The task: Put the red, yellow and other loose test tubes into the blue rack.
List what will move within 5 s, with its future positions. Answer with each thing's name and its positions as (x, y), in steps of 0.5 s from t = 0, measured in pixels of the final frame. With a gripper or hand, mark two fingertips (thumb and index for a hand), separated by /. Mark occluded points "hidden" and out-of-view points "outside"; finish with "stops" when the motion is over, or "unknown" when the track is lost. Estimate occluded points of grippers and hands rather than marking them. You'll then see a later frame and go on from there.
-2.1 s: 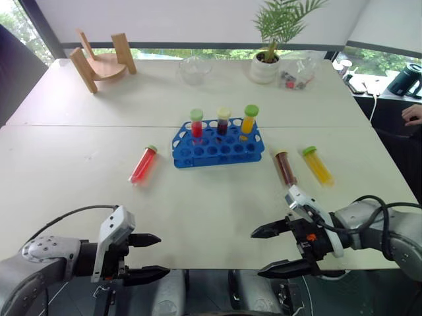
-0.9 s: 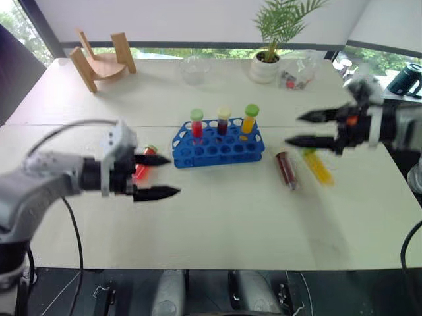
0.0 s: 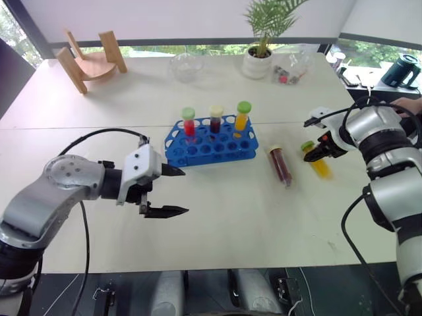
yellow test tube with green cap: (317, 160) (282, 96) (258, 112) (246, 128) (246, 132) (245, 135) (245, 137) (245, 139) (246, 140) (245, 139) (241, 138)
brown test tube with cream cap: (280, 165) (275, 167) hidden hidden hidden hidden hidden (278, 167) (284, 166) (298, 134) (257, 89)
left gripper: (186, 174)/(189, 210) (156, 166)/(160, 197) (154, 156)/(160, 185) (156, 151)/(164, 179) (157, 150)/(165, 178) (162, 152)/(171, 180) (174, 156)/(183, 186) (186, 160)/(195, 191) (185, 163)/(197, 195) (169, 159)/(182, 188) (147, 146)/(160, 171)
right gripper: (307, 154)/(303, 160) (277, 88)/(271, 92) (265, 102)/(250, 106) (256, 119)/(240, 121) (255, 122)/(239, 124) (257, 128)/(243, 130) (262, 138)/(253, 142) (267, 148)/(262, 154) (275, 157)/(270, 167) (294, 124)/(286, 132) (265, 79)/(247, 83)
human hand: (398, 116)/(389, 107) (396, 112)/(388, 105) (375, 123)/(371, 117) (366, 125)/(361, 119) (369, 128)/(365, 120) (372, 130)/(368, 121) outside outside (380, 134)/(372, 127) (378, 139)/(369, 132) outside

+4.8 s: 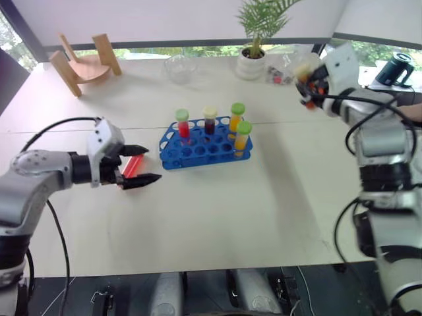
yellow test tube with green cap: (241, 138) hidden (241, 138) (241, 138) hidden hidden hidden (245, 138) (248, 139) (251, 139) (252, 140)
brown test tube with cream cap: (306, 87) (209, 98) (210, 131) (215, 133) (215, 135) (216, 139) (217, 142) (217, 142) (220, 142) (222, 142) (224, 142)
red test tube with green cap: (131, 168) (131, 168) (131, 168) (131, 168) (132, 167) (133, 167) (134, 166) (134, 166) (147, 147) (160, 128) (180, 125)
left gripper: (149, 150)/(162, 176) (146, 143)/(157, 166) (147, 146)/(158, 171) (146, 147)/(158, 171) (136, 145)/(145, 163) (119, 141)/(124, 151) (115, 153)/(117, 156) (144, 153)/(143, 160) (150, 133)/(155, 139) (155, 112)/(168, 117) (170, 110)/(187, 114)
right gripper: (310, 78)/(296, 83) (220, 88)/(198, 91) (218, 121)/(200, 124) (223, 122)/(205, 126) (218, 117)/(199, 130) (209, 107)/(188, 137) (193, 118)/(176, 161) (181, 163)/(175, 210) (202, 159)/(194, 198) (223, 154)/(213, 186) (235, 156)/(225, 184)
human hand: outside (371, 137)/(363, 128) (372, 137)/(364, 129) (372, 137)/(364, 129) (372, 138)/(364, 129) (374, 139)/(366, 130) (375, 139)/(367, 130) (375, 139)/(367, 130) (380, 141)/(371, 132) (385, 144)/(374, 134) (383, 141)/(373, 131)

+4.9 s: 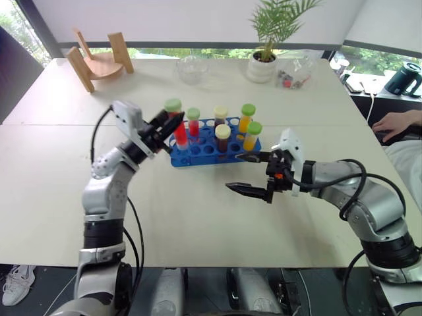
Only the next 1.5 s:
red test tube with green cap: (177, 124) (190, 130) (195, 138) (196, 143)
left gripper: (167, 109)/(185, 113) (182, 117)/(197, 121) (188, 119)/(207, 130) (168, 168)/(184, 189)
right gripper: (235, 156)/(225, 184) (236, 156)/(225, 183) (235, 157)/(224, 183) (247, 181)/(239, 206)

